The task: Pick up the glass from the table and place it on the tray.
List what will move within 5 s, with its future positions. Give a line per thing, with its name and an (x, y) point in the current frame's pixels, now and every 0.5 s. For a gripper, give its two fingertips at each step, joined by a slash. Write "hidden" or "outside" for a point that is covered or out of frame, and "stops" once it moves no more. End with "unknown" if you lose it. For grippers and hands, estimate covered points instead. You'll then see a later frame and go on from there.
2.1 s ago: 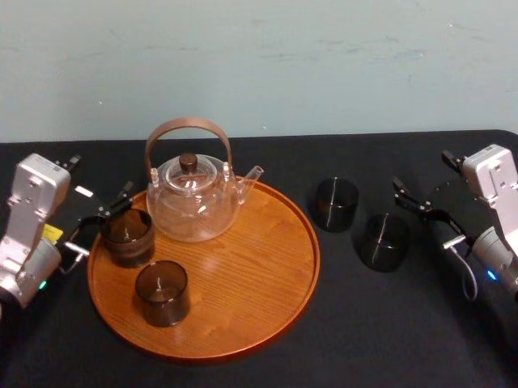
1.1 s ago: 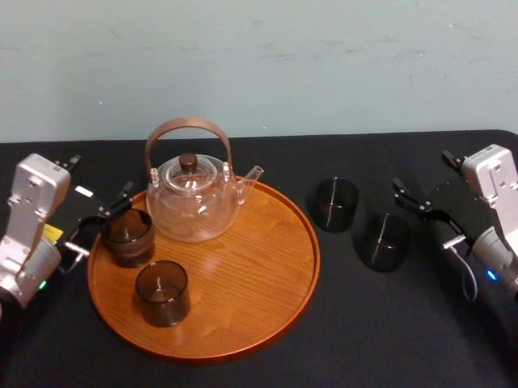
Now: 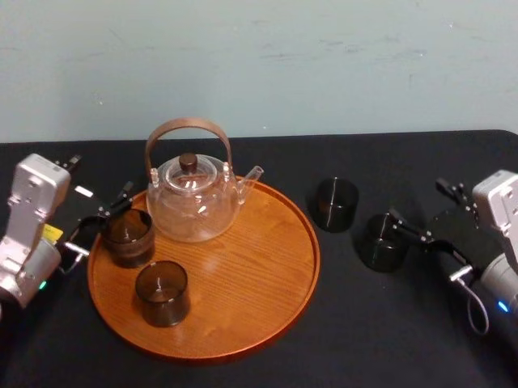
smoky glass cup: (384, 242) (384, 242) (384, 242) (384, 242) (384, 242) (384, 241) (384, 239) (384, 236) (384, 235) (383, 231) (382, 226)
robot's right gripper: (394, 207)/(438, 181) (388, 233)/(432, 205) (386, 245)/(429, 219) (382, 247)/(423, 224) (375, 248)/(414, 225) (370, 250)/(408, 227) (367, 248)/(403, 226) (362, 241)/(398, 219) (362, 240)/(398, 219) (364, 239)/(396, 220) (365, 235)/(398, 215)

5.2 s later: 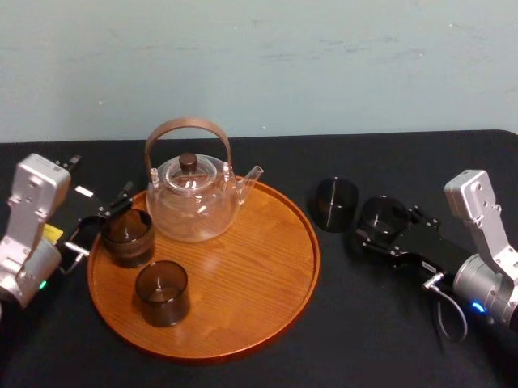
smoky glass cup: (381, 224) (349, 228) (315, 240) (288, 249) (267, 257) (252, 265) (240, 271) (231, 278) (230, 282) stops
robot's right gripper: (360, 230)/(394, 208) (326, 237)/(358, 210) (295, 251)/(325, 222) (266, 259)/(295, 228) (245, 269)/(272, 236) (228, 279)/(254, 244) (217, 284)/(242, 248) (211, 292)/(236, 256) (209, 296)/(234, 260) (208, 298)/(236, 257) (215, 284)/(243, 244)

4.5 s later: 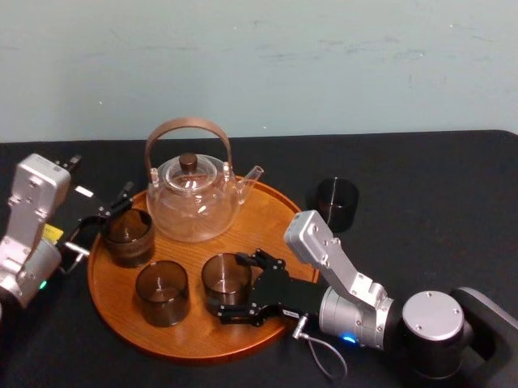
robot's right gripper: (208, 298)/(236, 257) (215, 284)/(243, 244) (227, 264)/(257, 221) (248, 250)/(281, 208) (316, 232)/(355, 199) (365, 229)/(408, 203) (365, 219)/(406, 195) (346, 214)/(384, 191) (337, 214)/(373, 190) (334, 212)/(370, 189) (328, 206)/(362, 183)

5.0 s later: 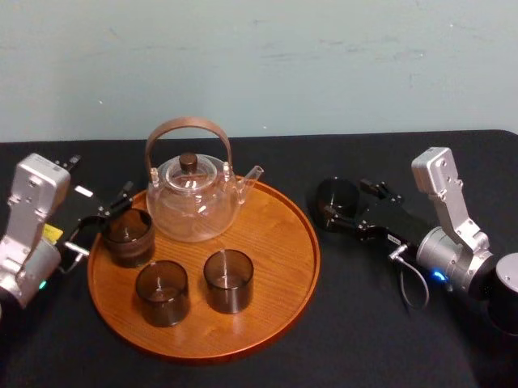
smoky glass cup: (336, 205) (336, 205) (336, 205) (336, 205) (336, 205) (337, 202) (342, 195) (325, 194) (308, 192) (284, 201) (273, 205)
robot's right gripper: (328, 206)/(362, 183) (321, 203)/(355, 180) (321, 203)/(354, 180) (322, 202)/(352, 181) (323, 202)/(353, 181) (323, 202)/(353, 181) (328, 194)/(358, 172) (322, 186)/(353, 161) (295, 194)/(324, 167) (269, 204)/(297, 175) (259, 208)/(285, 178)

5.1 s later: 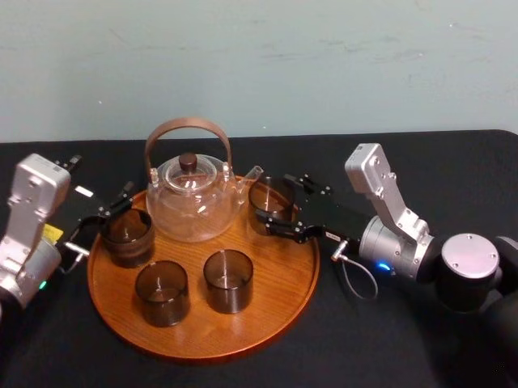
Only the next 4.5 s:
smoky glass cup: (271, 206) (271, 212) (271, 218) (271, 221) stops
robot's right gripper: (258, 209)/(284, 179) (257, 214)/(282, 184) (258, 220)/(283, 191) (258, 224)/(283, 194) (257, 225)/(285, 193) (264, 214)/(292, 181) (281, 191)/(314, 158) (319, 185)/(356, 154) (368, 191)/(410, 165) (370, 192)/(412, 167)

